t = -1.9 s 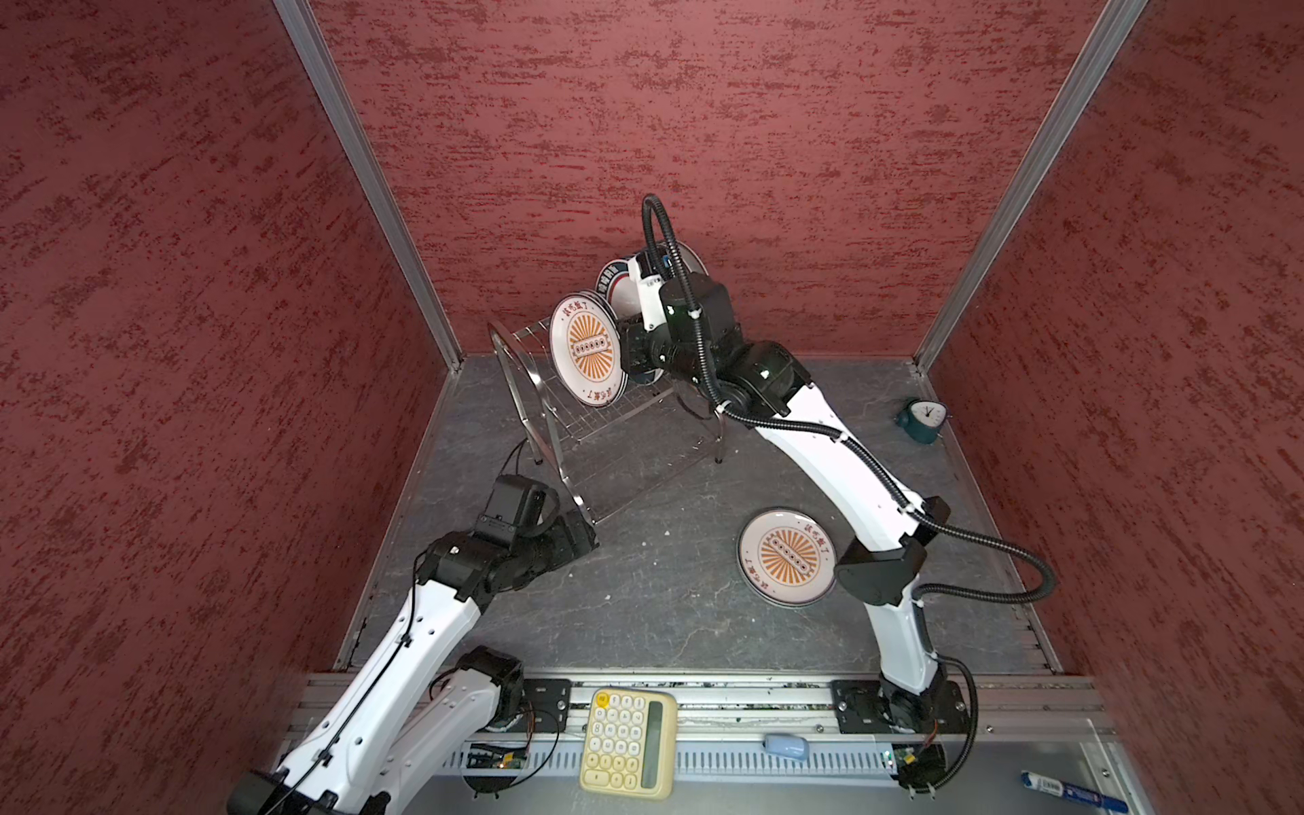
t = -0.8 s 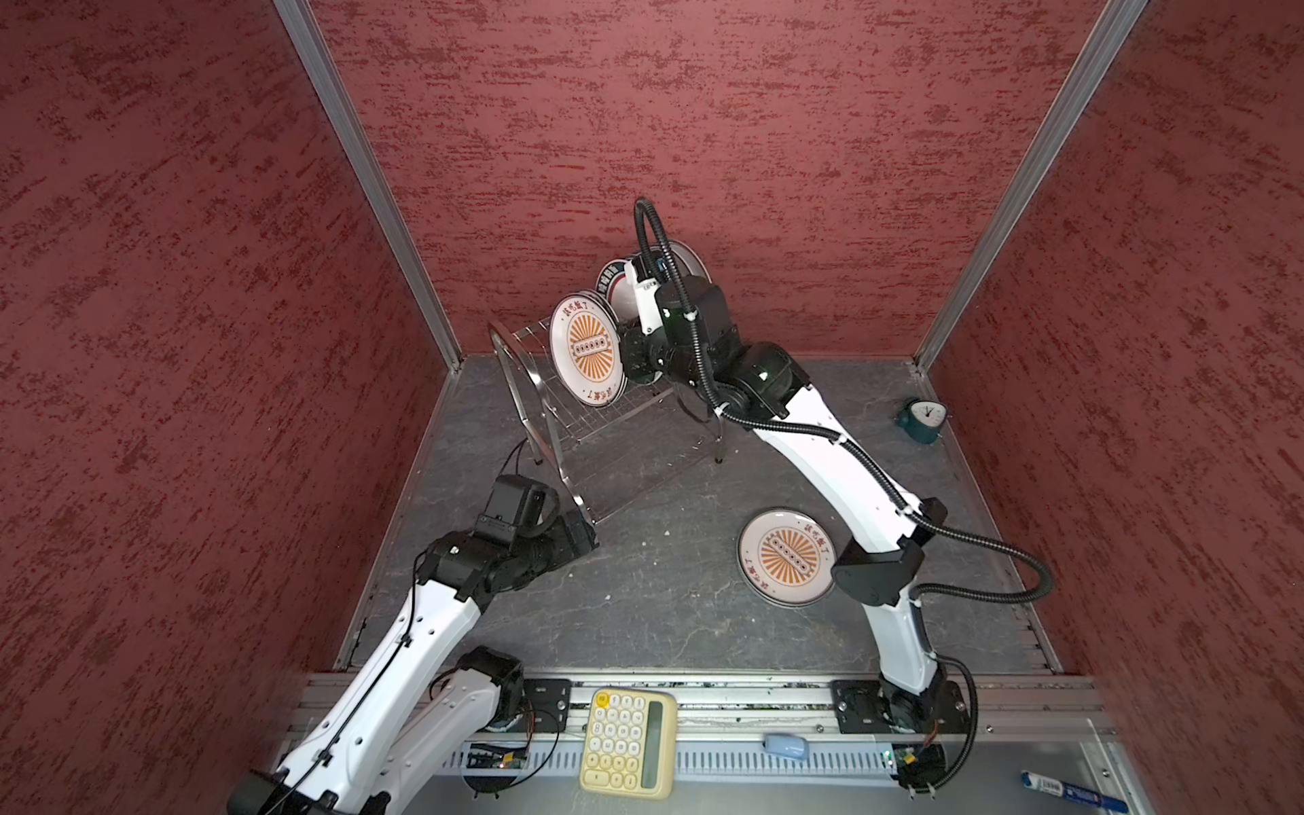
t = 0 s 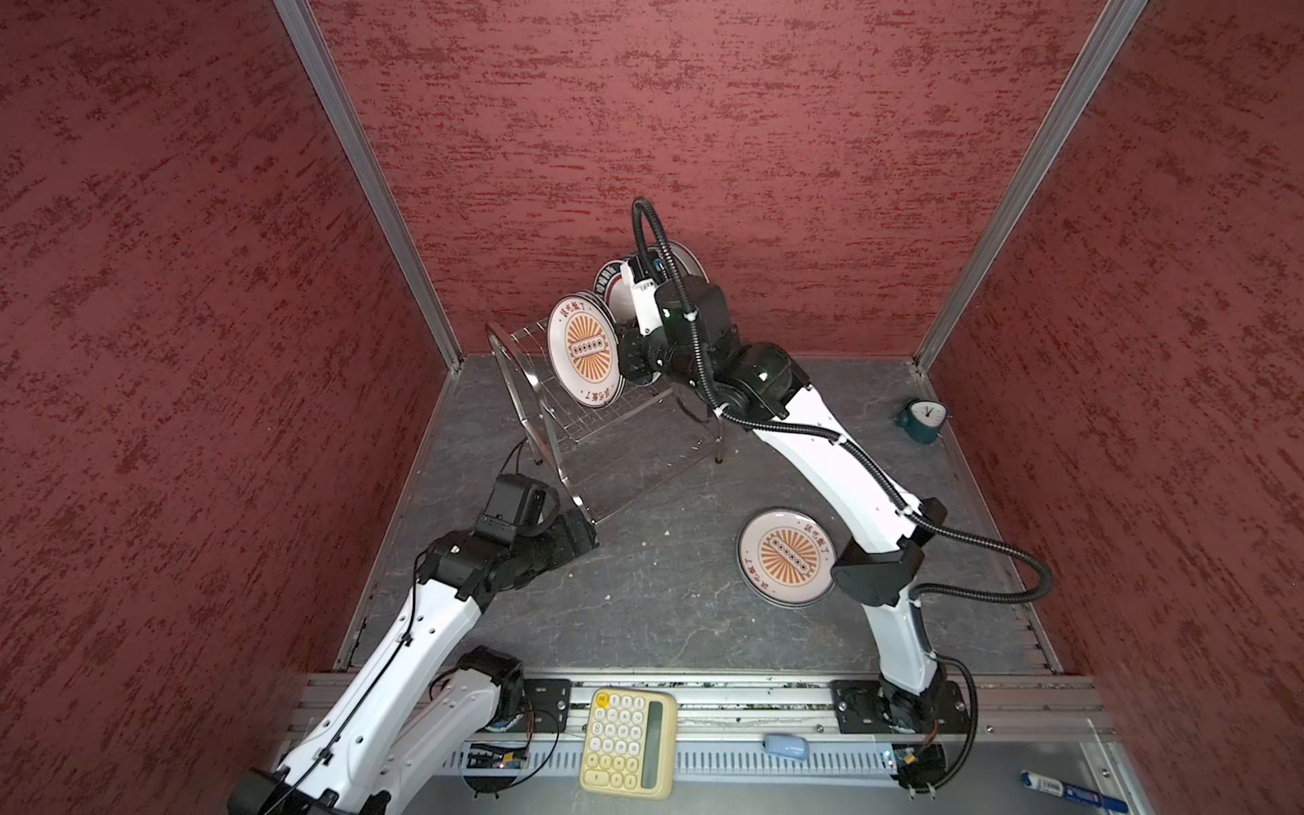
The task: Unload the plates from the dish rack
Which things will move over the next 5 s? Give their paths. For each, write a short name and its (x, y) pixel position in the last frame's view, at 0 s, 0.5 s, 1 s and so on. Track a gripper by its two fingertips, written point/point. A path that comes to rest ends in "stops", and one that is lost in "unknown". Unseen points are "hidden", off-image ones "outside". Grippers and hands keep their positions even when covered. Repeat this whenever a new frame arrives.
robot's left gripper: (545, 557)/(593, 532) (546, 557)/(593, 532) (546, 558)/(593, 532) (546, 558)/(594, 533) (546, 559)/(594, 533) (547, 558)/(594, 533) (546, 535)/(594, 511) (538, 531)/(587, 507) stops
robot's right gripper: (620, 327)/(620, 327) (616, 329)/(617, 329) (613, 332)/(617, 330) (609, 337)/(615, 335) (602, 361)/(629, 349) (627, 337)/(662, 324) (610, 346)/(643, 333) (611, 338)/(643, 328) (592, 356)/(617, 347) (583, 364)/(604, 356) (579, 366)/(605, 356)

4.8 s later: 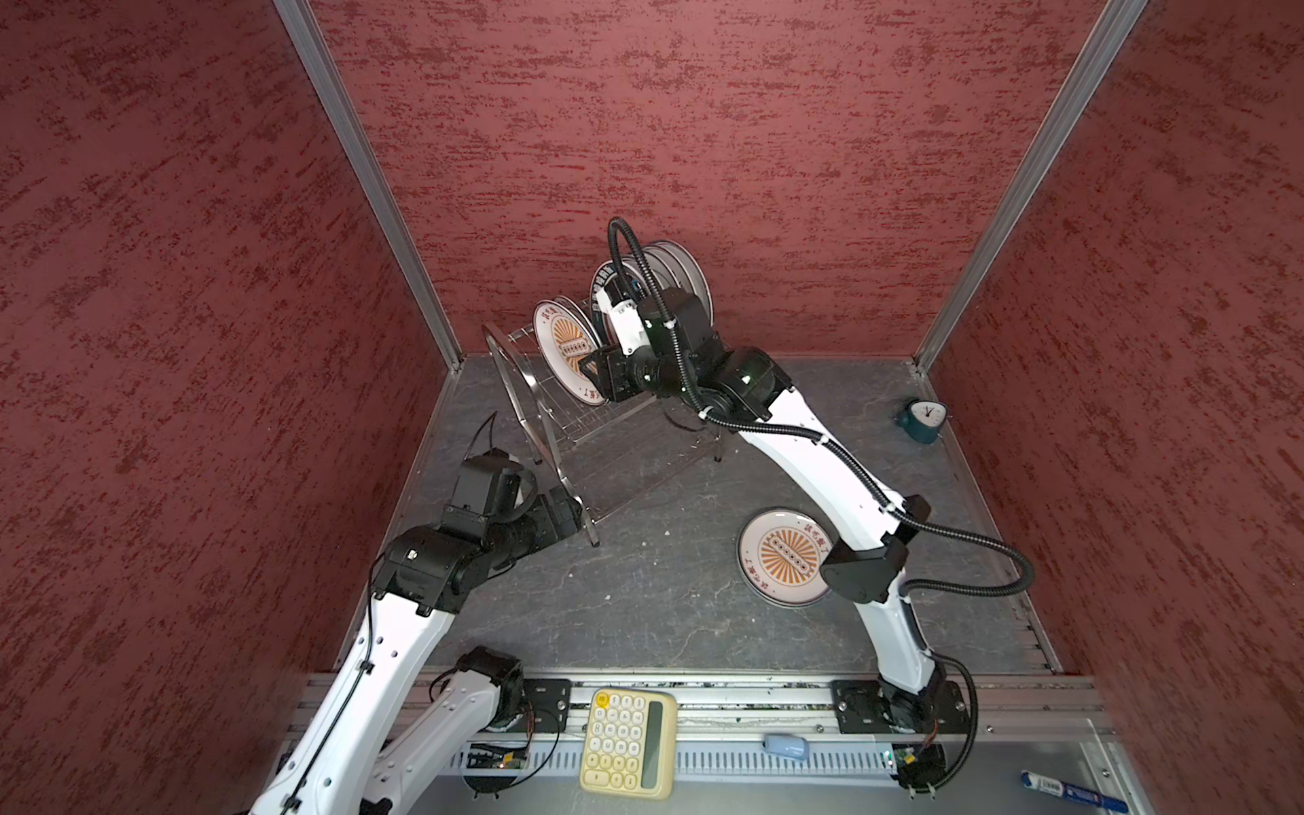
robot's right gripper: (580, 365)/(604, 356) (577, 367)/(604, 357) (574, 365)/(600, 354) (581, 359)/(606, 350) (585, 338)/(606, 333) (599, 324)/(612, 324) stops

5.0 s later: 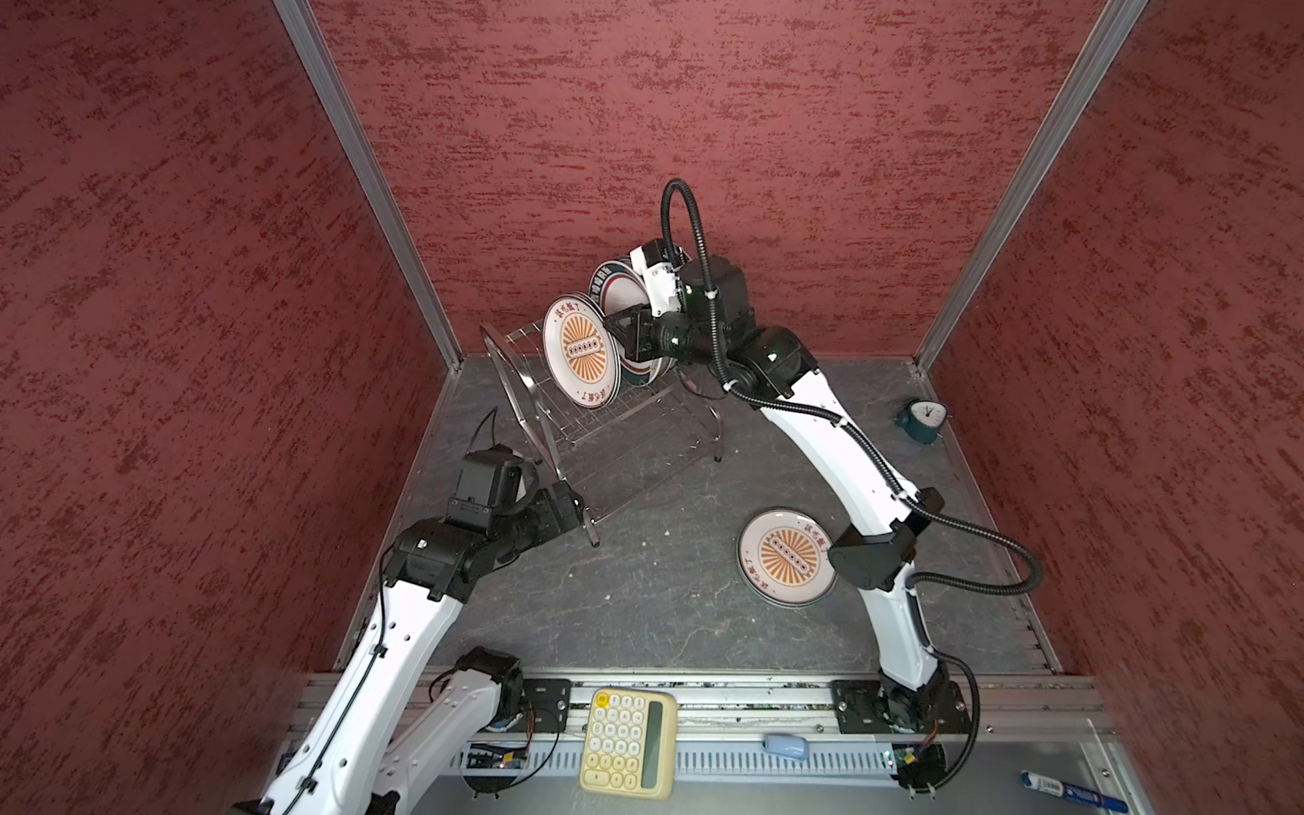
robot's right gripper: (604, 324)/(607, 323) (586, 336)/(589, 335) (592, 337)/(600, 336) (586, 343)/(597, 341) (581, 350)/(594, 347) (576, 354)/(596, 349) (574, 359)/(594, 355) (572, 361)/(596, 356) (582, 365)/(610, 357) (597, 375)/(624, 367) (611, 359)/(638, 352)

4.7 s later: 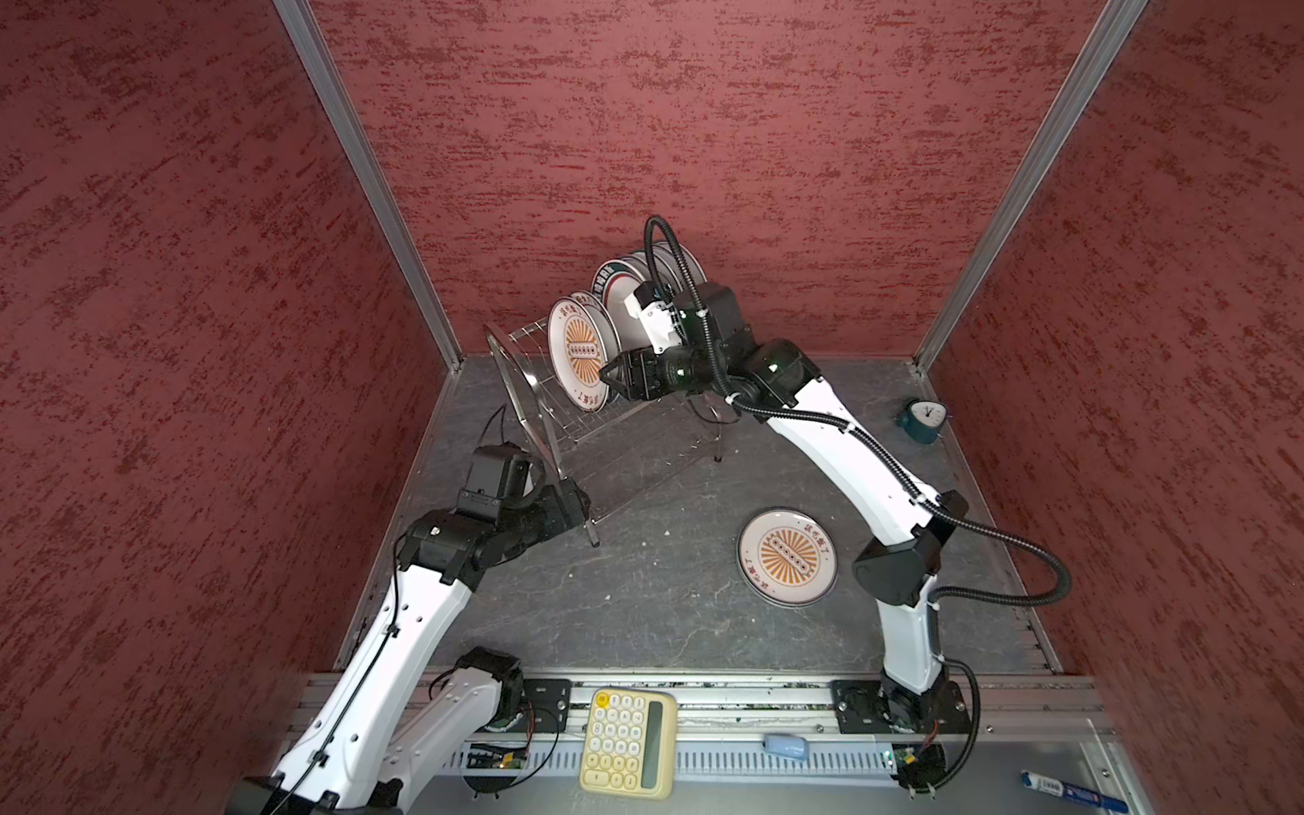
white plate with green lettered rim: (591, 348) (591, 348) (591, 348) (591, 345) (592, 329) (593, 312) (602, 296) (617, 281) (734, 327) (799, 419) (777, 472)
robot's left gripper: (539, 524)/(587, 500) (539, 524)/(587, 500) (538, 524)/(587, 500) (537, 524)/(586, 500) (537, 524)/(586, 500) (537, 524)/(586, 500) (536, 528)/(584, 503) (537, 528)/(585, 504) (568, 534)/(618, 518) (627, 535)/(679, 532) (670, 517)/(715, 516)
robot's right gripper: (603, 373)/(630, 365) (613, 352)/(637, 346) (610, 337)/(631, 333) (603, 354)/(618, 350) (616, 347)/(620, 346) (621, 330)/(623, 330) (641, 287)/(643, 286) (654, 286)/(656, 286) (772, 319)/(775, 319) (862, 455)/(864, 456) (800, 486)/(801, 486)

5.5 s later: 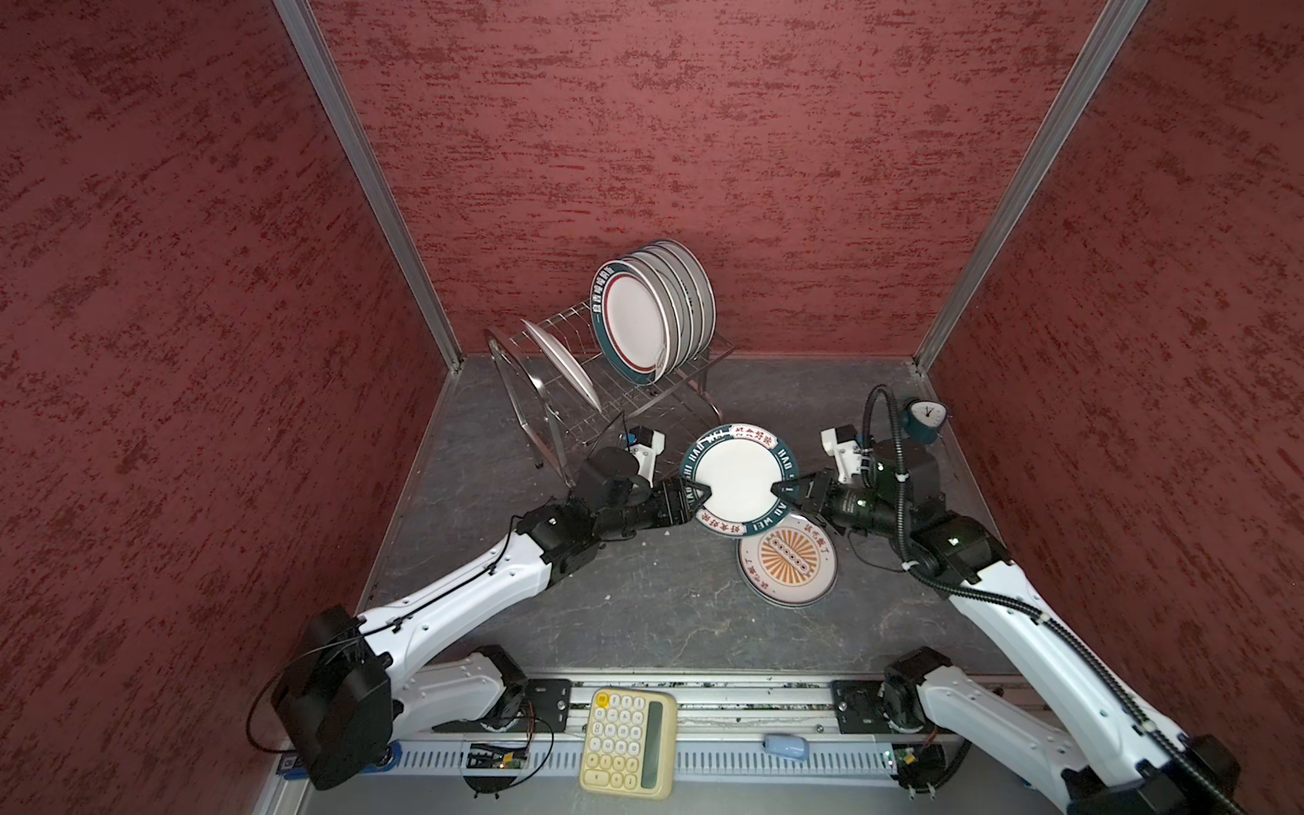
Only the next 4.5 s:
white plate with green lettered rim: (740, 481) (744, 498) (750, 520) (763, 545) (778, 551) stops
robot's left gripper: (686, 496)/(710, 491) (713, 479)/(715, 478) (717, 518)/(719, 518) (736, 532)/(739, 532) (740, 539)/(758, 536) (736, 546)/(771, 542) (693, 532)/(744, 527) (598, 540)/(648, 523) (582, 539)/(631, 520) (570, 542)/(617, 520)
robot's right gripper: (771, 490)/(772, 490) (772, 496)/(776, 500) (822, 473)/(854, 493) (846, 480)/(889, 502) (841, 442)/(893, 462) (820, 398)/(871, 408) (657, 363)/(712, 339) (564, 378)/(613, 349) (568, 368)/(594, 354) (580, 362)/(583, 360)

